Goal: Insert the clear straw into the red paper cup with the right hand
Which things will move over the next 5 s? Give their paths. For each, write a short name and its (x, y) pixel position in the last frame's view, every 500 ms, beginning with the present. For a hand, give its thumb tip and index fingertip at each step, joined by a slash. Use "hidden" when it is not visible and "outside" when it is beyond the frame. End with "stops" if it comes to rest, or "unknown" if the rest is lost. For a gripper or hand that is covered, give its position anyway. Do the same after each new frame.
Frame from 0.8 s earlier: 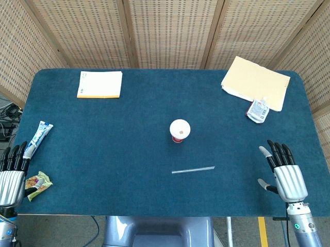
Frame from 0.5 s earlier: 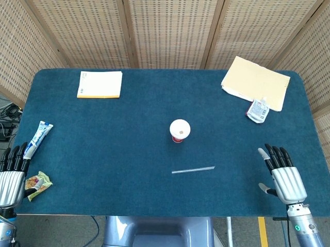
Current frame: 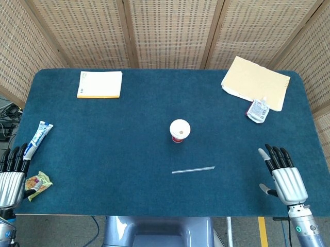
clear straw: (193, 170) (193, 170) (193, 170) (193, 170) (193, 170) (193, 170) (193, 170) (193, 170) (193, 170) (194, 170) (198, 161)
right robot hand: (260, 185)/(259, 149) (258, 184)/(258, 148) (234, 175)/(234, 160) (199, 175)/(198, 164) (190, 175)/(190, 165) (185, 175)/(184, 166) (185, 174)/(185, 167) (185, 174)/(186, 168) (186, 173)/(186, 169) (187, 172)/(188, 169) (191, 162)/(192, 158)

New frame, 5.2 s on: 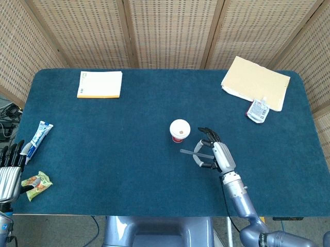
clear straw: (200, 155) (207, 127) (199, 116) (185, 116) (179, 115) (179, 114) (178, 114) (178, 115) (178, 117) (178, 124) (179, 135)
left robot hand: (40, 179)/(30, 144) (43, 179)/(29, 140) (45, 177)/(31, 138) stops
right robot hand: (194, 155)/(195, 152) (206, 126)/(207, 123) (199, 113)/(199, 111) (185, 113)/(185, 110) (178, 111)/(179, 109) (178, 110)/(179, 108) (178, 110)/(178, 108) (178, 112)/(178, 109) (178, 113)/(178, 110) (176, 115)/(176, 111) (176, 116)/(176, 110)

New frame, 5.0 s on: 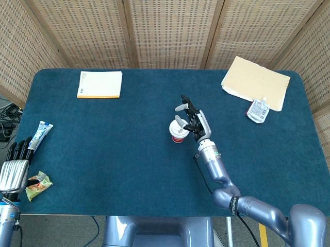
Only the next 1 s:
right robot hand: (176, 116)/(176, 110) (188, 115)/(188, 103) (223, 143)/(233, 106)

